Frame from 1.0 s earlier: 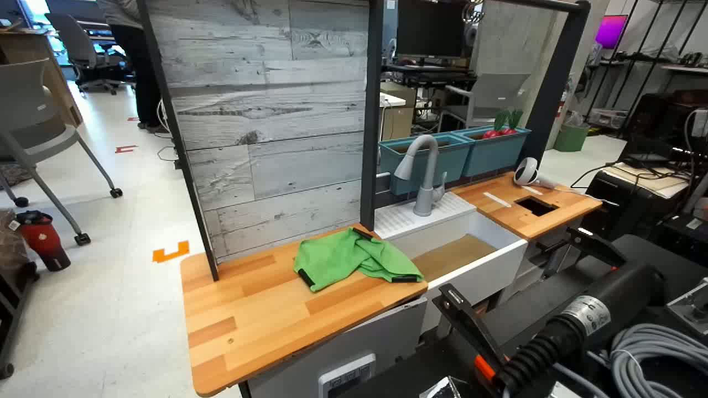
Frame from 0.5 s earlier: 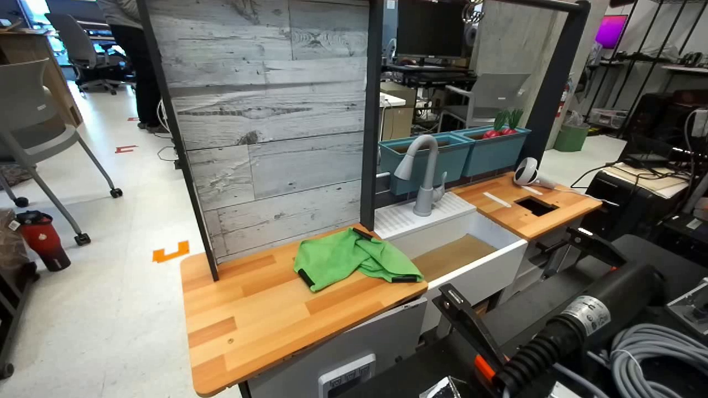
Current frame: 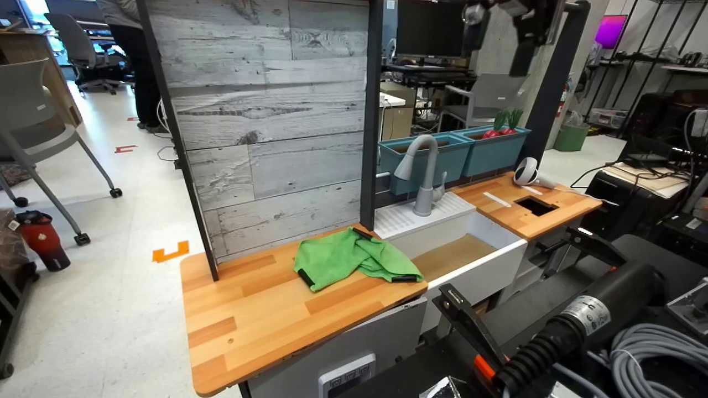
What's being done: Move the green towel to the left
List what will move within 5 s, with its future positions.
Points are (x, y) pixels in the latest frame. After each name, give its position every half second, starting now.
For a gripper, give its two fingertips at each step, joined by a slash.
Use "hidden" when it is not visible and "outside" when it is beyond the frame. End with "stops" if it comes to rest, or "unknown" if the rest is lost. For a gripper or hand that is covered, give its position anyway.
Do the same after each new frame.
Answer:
green towel: (354, 260) (354, 260) (354, 260) (354, 260) (354, 260) (354, 260) (353, 260) (330, 272) (299, 290) (266, 313) (250, 321)
gripper: (520, 75)/(477, 52) (436, 146)/(392, 137) (437, 136)/(393, 125) (422, 178)/(377, 178) (417, 226)/(372, 231) (400, 239)/(358, 244) (387, 257)/(347, 262) (370, 272)/(329, 280) (336, 287)/(293, 301) (311, 300)/(264, 320) (300, 300)/(250, 321)

